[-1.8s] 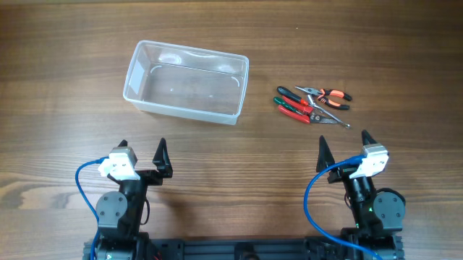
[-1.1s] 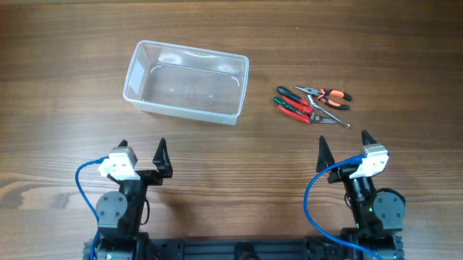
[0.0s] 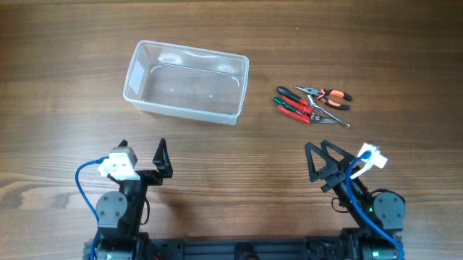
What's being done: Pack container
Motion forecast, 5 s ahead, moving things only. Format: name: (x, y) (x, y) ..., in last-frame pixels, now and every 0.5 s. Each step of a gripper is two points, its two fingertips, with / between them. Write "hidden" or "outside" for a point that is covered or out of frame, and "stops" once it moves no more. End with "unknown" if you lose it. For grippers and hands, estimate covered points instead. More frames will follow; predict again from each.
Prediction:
clear plastic container: (187, 82) (187, 82) (187, 82) (187, 82) (187, 82) (196, 85) (204, 101) (201, 107) (197, 102) (197, 97) (197, 97)
robot's right gripper: (308, 146)/(322, 142) (305, 110)/(335, 103) (262, 40)/(300, 30) (217, 61)/(248, 63) (232, 88)/(254, 92) (250, 100)/(258, 99) (259, 94)/(265, 90) (253, 97)/(259, 97) (253, 100)/(258, 100) (250, 88)/(259, 88) (332, 36)/(375, 23)

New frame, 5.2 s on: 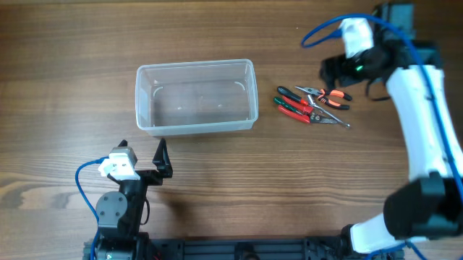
orange and black pliers: (326, 96) (326, 96) (325, 97) (325, 95) (331, 85) (285, 50) (213, 95) (212, 100) stops
robot's right gripper: (324, 70)/(357, 59) (328, 88)/(355, 77) (332, 97)/(353, 85) (326, 102)/(339, 95) (341, 95)/(342, 95) (301, 44)/(303, 43) (226, 86)/(226, 84) (223, 89)/(223, 86) (225, 81)/(231, 66) (327, 50)/(355, 45) (306, 108)/(324, 106)

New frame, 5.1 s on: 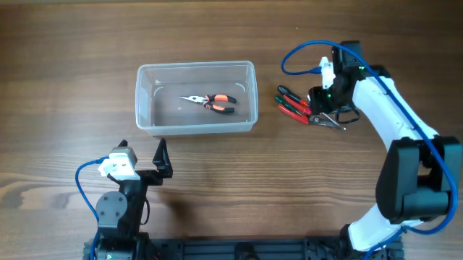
silver socket wrench: (324, 113) (325, 113) (327, 111) (332, 102) (315, 58) (248, 84) (205, 118) stops
robot's right gripper: (312, 107)/(331, 105) (320, 116)/(337, 114) (326, 114)/(328, 113) (327, 113)/(328, 113) (316, 49)/(317, 49) (210, 93)/(210, 93) (204, 121)/(204, 121) (207, 120)/(208, 119) (285, 40)/(306, 24) (321, 82)/(336, 79) (290, 96)/(302, 88)

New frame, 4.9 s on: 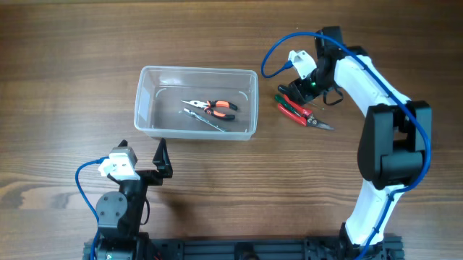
black and red screwdriver: (297, 96) (298, 96) (302, 92) (274, 55) (211, 93) stops
red-handled snips: (303, 115) (302, 116) (302, 116) (302, 116) hidden hidden (302, 116) (302, 116) (302, 116) (302, 116) (300, 126)
robot's right gripper: (291, 98)/(303, 90) (289, 98)/(301, 90) (299, 90)/(301, 89) (253, 56)/(255, 53) (199, 96)/(200, 92) (202, 99)/(207, 82) (274, 49)/(302, 28) (285, 113)/(300, 107) (283, 124)/(296, 119) (284, 120)/(293, 118) (288, 120)/(291, 119)

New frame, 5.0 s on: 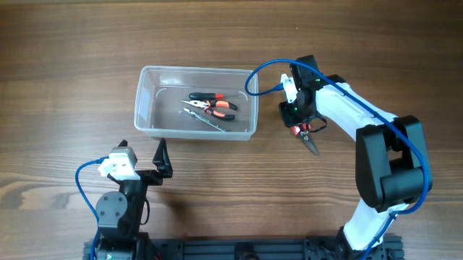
red-handled snips: (300, 126) (301, 116) (270, 89) (219, 91) (208, 107) stops
green screwdriver: hidden hidden (303, 107) hidden (303, 107) (303, 107) (303, 107) (303, 107) (303, 107) (296, 92) (239, 67)
robot's right gripper: (288, 120)/(291, 119) (296, 100)/(298, 99) (256, 79)/(258, 77) (188, 92)/(189, 88) (192, 119)/(196, 105) (218, 69)/(236, 45) (299, 89)/(320, 85) (293, 104)/(310, 102) (299, 102)/(301, 102) (304, 83)/(306, 83) (209, 75)/(210, 72)

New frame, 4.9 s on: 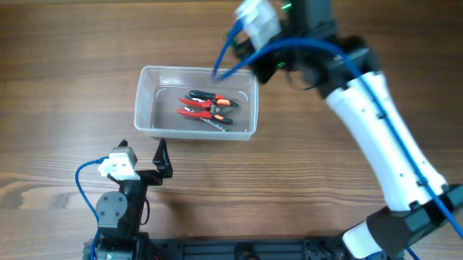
green screwdriver: (247, 58) (205, 105) (219, 103) (227, 99) (229, 96) stops
robot's right gripper: (229, 57)/(231, 54) (198, 107)/(199, 104) (203, 112)/(214, 81) (265, 28)/outside (336, 37)/(376, 41) (328, 45)/(364, 50) (332, 48)/(371, 46) (370, 42)/(427, 33) (339, 130)/(380, 129) (333, 139)/(372, 138) (332, 140)/(371, 139)

